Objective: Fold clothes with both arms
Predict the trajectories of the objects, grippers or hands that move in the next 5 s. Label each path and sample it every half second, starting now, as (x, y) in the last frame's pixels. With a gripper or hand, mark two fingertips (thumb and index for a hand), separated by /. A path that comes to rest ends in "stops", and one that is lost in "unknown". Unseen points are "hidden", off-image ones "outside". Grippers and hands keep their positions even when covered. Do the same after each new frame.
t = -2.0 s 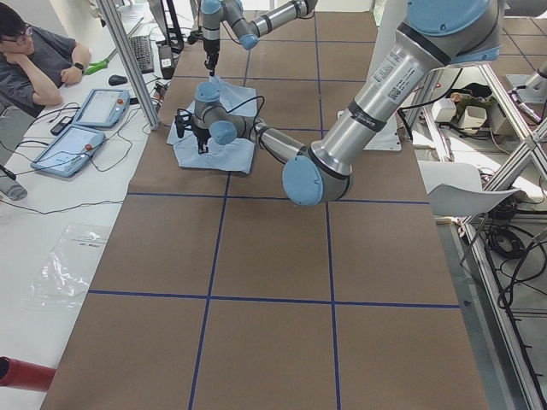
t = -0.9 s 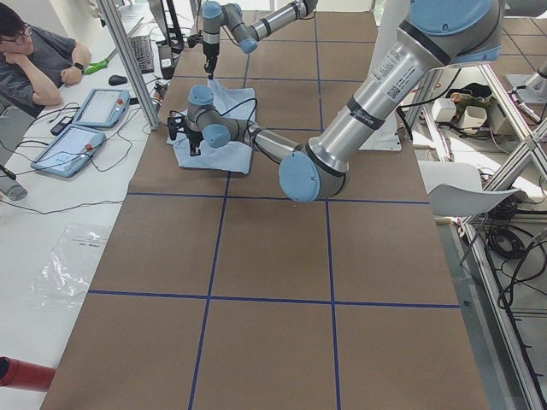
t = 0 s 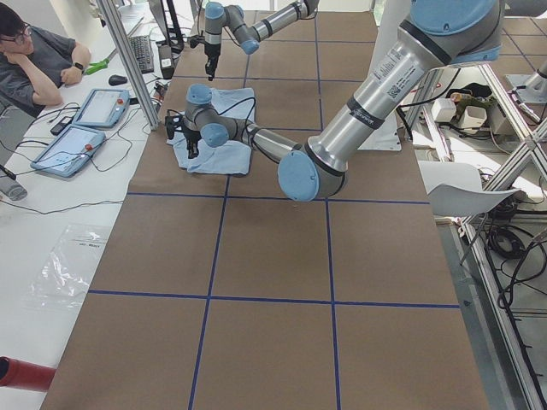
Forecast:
light blue shirt: (215, 131) (215, 131) (215, 131) (215, 131) (215, 131) (215, 130) (221, 127) (242, 116) (269, 104) (285, 98) (287, 99)
hand on the right: (62, 74)/(63, 83) (49, 48)/(46, 49) (39, 30)/(33, 24) stops
robot's left gripper: (191, 158)/(190, 151) (193, 161)/(190, 143) (193, 162)/(190, 145) (193, 162)/(190, 144) (193, 161)/(190, 143) (193, 160)/(190, 142) (192, 160)/(189, 142) (194, 161)/(192, 143) (199, 153)/(196, 135) (210, 148)/(205, 130) (230, 142)/(226, 124)
robot's right gripper: (212, 82)/(213, 79) (217, 81)/(221, 74) (235, 87)/(238, 80) (244, 94)/(245, 87) (249, 94)/(250, 88) (250, 93)/(251, 90) (256, 88)/(256, 88) (278, 74)/(278, 74) (315, 66)/(315, 66) (346, 69)/(346, 69) (334, 64)/(327, 64)

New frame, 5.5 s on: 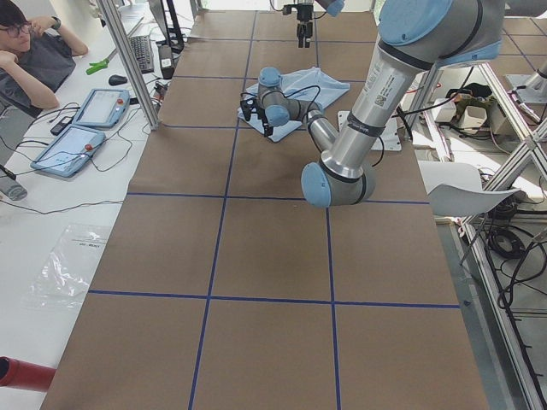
light blue shirt: (290, 101) (290, 101) (290, 101) (288, 103) (284, 108) (278, 113) (263, 117) (254, 120) stops
hand on the left: (4, 56)/(0, 53) (4, 56)/(0, 53) (4, 56)/(0, 53) (4, 56)/(0, 53) (4, 56)/(0, 53) (4, 56)/(0, 53) (4, 56)/(0, 53) (4, 56)/(0, 53) (5, 56)/(0, 53) (5, 56)/(0, 53) (31, 50)/(31, 44)
hand on the right: (35, 28)/(29, 22) (35, 28)/(29, 22) (36, 28)/(30, 22) (36, 28)/(30, 22) (36, 28)/(30, 22) (36, 27)/(30, 21) (36, 27)/(30, 21) (36, 27)/(30, 21) (36, 27)/(30, 21) (40, 24)/(32, 18) (51, 29)/(44, 23)
robot's left gripper: (266, 136)/(261, 121) (281, 141)/(276, 127) (281, 142)/(277, 131) (279, 134)/(278, 134) (266, 132)/(266, 132) (235, 138)/(235, 138) (208, 138)/(208, 138) (198, 137)/(198, 136) (190, 145)/(190, 129) (203, 151)/(204, 133) (219, 149)/(220, 130)
robot's right gripper: (307, 49)/(302, 48) (303, 46)/(298, 46) (303, 45)/(298, 45) (302, 45)/(297, 45) (302, 45)/(297, 45) (302, 45)/(297, 45) (301, 45)/(296, 45) (298, 49)/(293, 48) (291, 57)/(286, 55) (285, 76)/(281, 72) (295, 102)/(289, 92)

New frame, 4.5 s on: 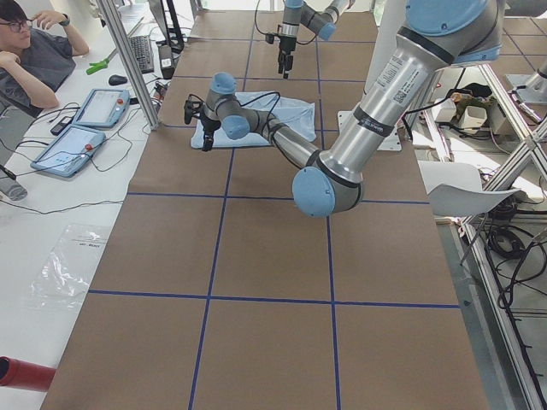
hand on the left: (5, 56)/(0, 53) (34, 50)/(34, 43) (62, 43)/(67, 32) (60, 41)/(65, 32) (57, 40)/(63, 31) stops
hand on the right: (40, 23)/(32, 18) (52, 30)/(45, 23) (63, 36)/(58, 28) (61, 36)/(54, 29) (58, 35)/(50, 29) (55, 35)/(47, 30) stops
robot's left gripper: (204, 150)/(205, 133) (220, 149)/(221, 131) (223, 150)/(223, 132) (224, 151)/(224, 132) (225, 151)/(225, 132) (228, 148)/(228, 129) (232, 143)/(232, 125) stops
robot's right gripper: (286, 79)/(281, 74) (296, 104)/(289, 94) (303, 115)/(296, 103) (307, 117)/(299, 105) (305, 116)/(297, 104) (301, 109)/(293, 96) (301, 91)/(294, 78) (291, 96)/(285, 83) (284, 105)/(277, 92) (281, 106)/(274, 93) (276, 102)/(268, 89)

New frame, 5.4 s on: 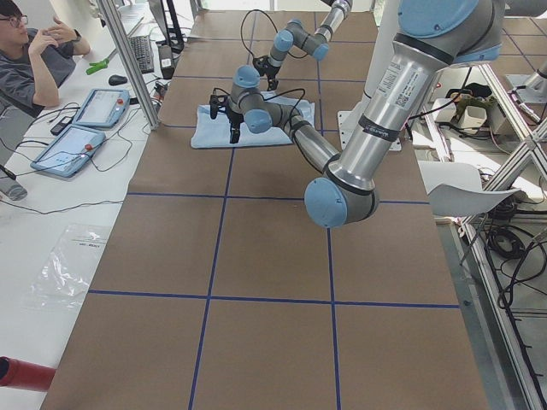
robot's left gripper: (232, 143)/(232, 124) (232, 141)/(232, 122) (232, 143)/(232, 125) (231, 147)/(231, 129) (231, 146)/(231, 128) (231, 142)/(231, 124) (234, 135)/(234, 116) (270, 125)/(267, 107) (308, 132)/(302, 116) (318, 144)/(312, 131) (318, 143)/(313, 132)
robot's right gripper: (269, 90)/(262, 76) (265, 81)/(258, 68) (252, 95)/(245, 82) (251, 108)/(243, 96) (251, 110)/(243, 98) (243, 98)/(236, 85) (239, 83)/(232, 73) (251, 75)/(245, 67) (268, 71)/(265, 64) (279, 73)/(276, 67) (280, 72)/(277, 66)

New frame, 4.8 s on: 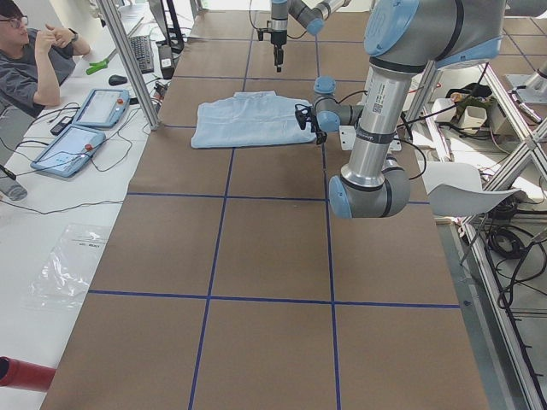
robot's left gripper: (318, 144)/(313, 132) (316, 141)/(312, 132) (314, 140)/(311, 130) (314, 141)/(310, 132) (314, 140)/(311, 132) (309, 133)/(309, 133) (306, 131)/(306, 131) stops
robot's right gripper: (280, 73)/(277, 67) (280, 72)/(278, 66) (280, 72)/(278, 66) (280, 72)/(278, 67) (280, 72)/(278, 66) (281, 73)/(279, 67) (287, 83)/(289, 77) (295, 97)/(301, 88) (297, 103)/(306, 94) (303, 108)/(312, 98) (306, 111)/(315, 101)

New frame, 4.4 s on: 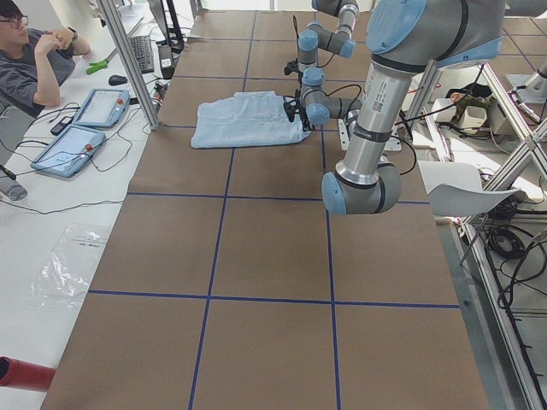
light blue shirt: (253, 120) (253, 120) (253, 120) (253, 120) (253, 120) (253, 120) (253, 120) (255, 119) (271, 119) (276, 121) (277, 123)
robot's left gripper: (304, 131)/(304, 131) (304, 131)/(304, 131) (304, 131)/(304, 131) (304, 132)/(304, 131) (304, 132)/(304, 132) (304, 132)/(304, 132) (303, 131)/(303, 131) (308, 124)/(308, 124) (322, 112)/(322, 112) (337, 104)/(337, 104) (308, 113)/(308, 113)
robot's right gripper: (302, 107)/(311, 98) (306, 111)/(315, 100) (306, 111)/(315, 101) (306, 112)/(314, 102) (309, 111)/(313, 106) (310, 109)/(311, 108) (310, 107)/(310, 107) (312, 102)/(312, 101) (324, 91)/(325, 91) (336, 82)/(337, 82) (313, 82)/(313, 81)

